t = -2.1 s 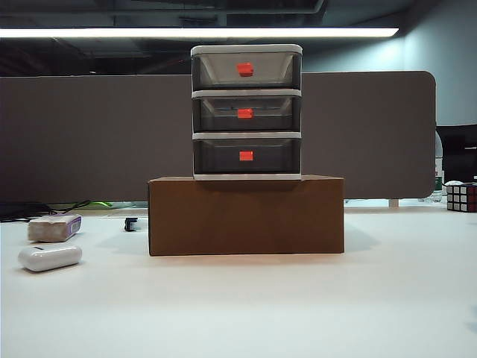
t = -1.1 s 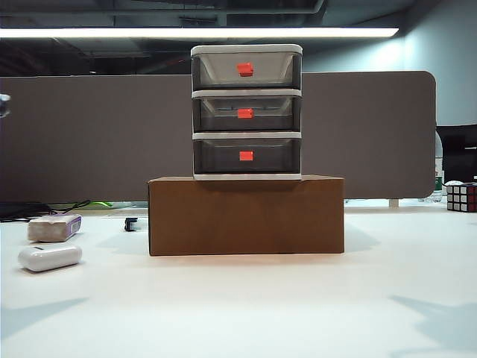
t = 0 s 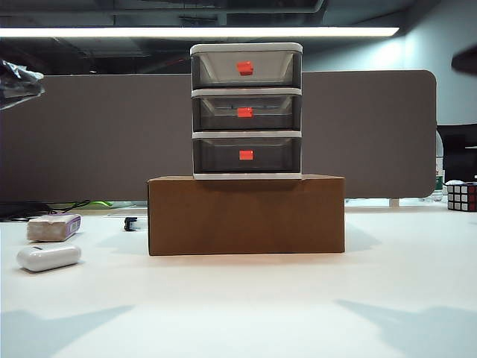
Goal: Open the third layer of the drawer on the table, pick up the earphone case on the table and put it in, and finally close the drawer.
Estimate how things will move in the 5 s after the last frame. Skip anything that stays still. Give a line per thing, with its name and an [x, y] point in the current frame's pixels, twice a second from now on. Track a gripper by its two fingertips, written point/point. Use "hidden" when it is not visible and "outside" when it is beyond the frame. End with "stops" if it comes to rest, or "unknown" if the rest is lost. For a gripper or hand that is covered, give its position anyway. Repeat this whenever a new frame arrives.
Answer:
robot's left gripper: [30, 85]/[33, 81] [55, 89]/[57, 85] [120, 126]/[123, 124] [215, 111]/[218, 108] [197, 121]/[201, 120] [235, 152]/[240, 151] [242, 159]/[246, 158] [229, 161]/[248, 158] [230, 163]/[258, 159] [236, 155]/[263, 152] [238, 162]/[264, 159]
robot's right gripper: [455, 70]/[455, 70] [431, 64]/[431, 64] [407, 50]/[407, 50] [392, 56]/[392, 56] [362, 88]/[362, 88] [328, 81]/[328, 81] [317, 70]/[317, 70] [310, 68]/[310, 68] stops

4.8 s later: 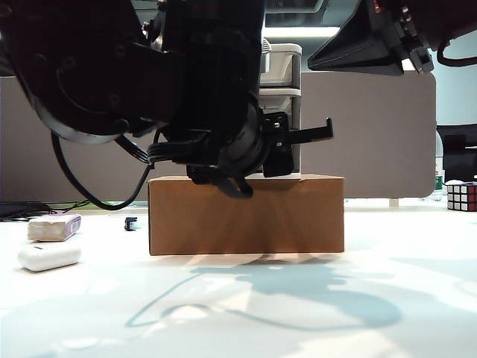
translucent third drawer with red handle: [247, 155] [245, 155] [247, 155] [249, 155] [251, 155] [260, 154] stops
robot's left gripper: [239, 161]/[266, 159] [235, 162]/[260, 159] [244, 161]/[249, 160] [247, 160]/[252, 159] [254, 159]/[259, 158] [267, 158]/[273, 157] [227, 150]/[285, 147] [148, 43]/[180, 30] outside/[16, 94] [27, 190]/[66, 199] [30, 219]/[68, 232]
robot's right gripper: [311, 68]/[311, 68] [311, 68]/[311, 68] [311, 68]/[311, 68] [291, 85]/[291, 85] [278, 82]/[278, 82] [278, 83]/[278, 83] [277, 82]/[277, 82] [273, 89]/[273, 89] [272, 92]/[272, 92] [270, 94]/[270, 94] [271, 104]/[271, 104]

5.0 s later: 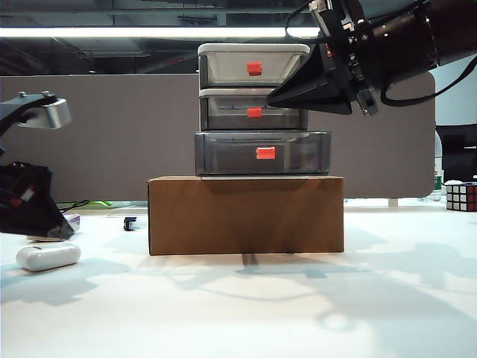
white earphone case: [50, 258] [50, 258] [50, 258] [54, 257] [68, 204] [117, 104] [210, 96] [258, 136] [262, 160] [262, 160] [258, 160]
robot's left gripper: [32, 220]/[70, 234] [32, 234]/[64, 242] [40, 256]/[72, 265] [52, 258]/[69, 262] [67, 235]/[81, 236] [113, 94]/[125, 87] [227, 97]/[243, 91] [255, 119]/[278, 114] [249, 71]/[254, 68] [233, 150]/[235, 148] [238, 171]/[240, 171]
robot's right gripper: [271, 104]/[271, 104] [271, 104]/[271, 104] [271, 104]/[271, 104] [271, 104]/[271, 104] [271, 104]/[271, 104] [271, 104]/[271, 104] [276, 70]/[276, 70] [304, 6]/[304, 6] [309, 7]/[309, 7] [279, 3]/[279, 3] [273, 40]/[273, 40]

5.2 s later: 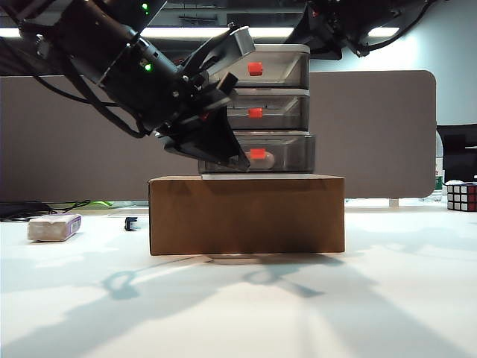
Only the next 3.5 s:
robot's left gripper: [245, 167]/[248, 167] [244, 166]/[246, 166] [191, 98]/[193, 98] [34, 79]/[37, 79] [11, 106]/[14, 106] outside outside unknown
robot's right gripper: [278, 57]/[278, 57] [282, 61]/[282, 61] outside [461, 45]/[461, 45] outside outside outside unknown

